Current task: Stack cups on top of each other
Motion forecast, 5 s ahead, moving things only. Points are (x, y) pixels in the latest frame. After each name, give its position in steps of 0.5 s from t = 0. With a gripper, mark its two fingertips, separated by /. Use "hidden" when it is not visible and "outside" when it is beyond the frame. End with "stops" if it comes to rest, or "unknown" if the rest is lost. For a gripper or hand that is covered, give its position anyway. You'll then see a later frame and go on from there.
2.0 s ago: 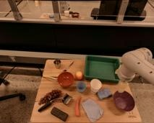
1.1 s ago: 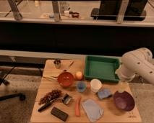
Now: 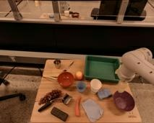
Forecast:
robot's right gripper: (120, 90)/(116, 73) (120, 90)/(116, 73) (120, 90)/(116, 73) (120, 90)/(116, 73) (120, 90)/(116, 73) (120, 90)/(116, 73) (119, 91)/(114, 74) (118, 94)/(113, 76) (116, 99)/(109, 80) (112, 102)/(104, 83) (109, 107)/(100, 87)

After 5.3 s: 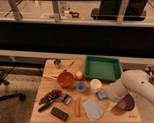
robot's right gripper: (106, 109)/(97, 89) (101, 111)/(92, 91) (94, 111)/(85, 91) (91, 110)/(83, 91) (90, 109)/(82, 90) (88, 108)/(80, 89) (86, 105)/(79, 87) (85, 102)/(79, 85) stops

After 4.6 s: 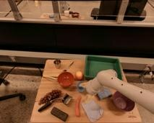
blue plastic cup: (81, 87) (82, 87) (82, 87) (82, 88) (81, 89) (81, 89) (81, 90) (81, 91) (81, 89) (81, 88) (81, 88)
robot's right gripper: (85, 102)/(79, 85) (84, 102)/(79, 85) (83, 101)/(78, 85) (85, 101)/(79, 85) (84, 101)/(80, 86) (82, 97)/(81, 92) (82, 95)/(82, 94) (82, 95)/(82, 94) (83, 94)/(82, 92) (82, 93)/(82, 92) (83, 92)/(82, 91)

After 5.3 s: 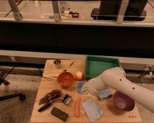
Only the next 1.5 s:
blue plastic cup: (82, 87) (81, 91) (80, 94) (81, 95)
robot's right gripper: (82, 92)/(82, 91) (82, 96)/(82, 95) (81, 98)/(81, 97) (82, 100)/(81, 99)

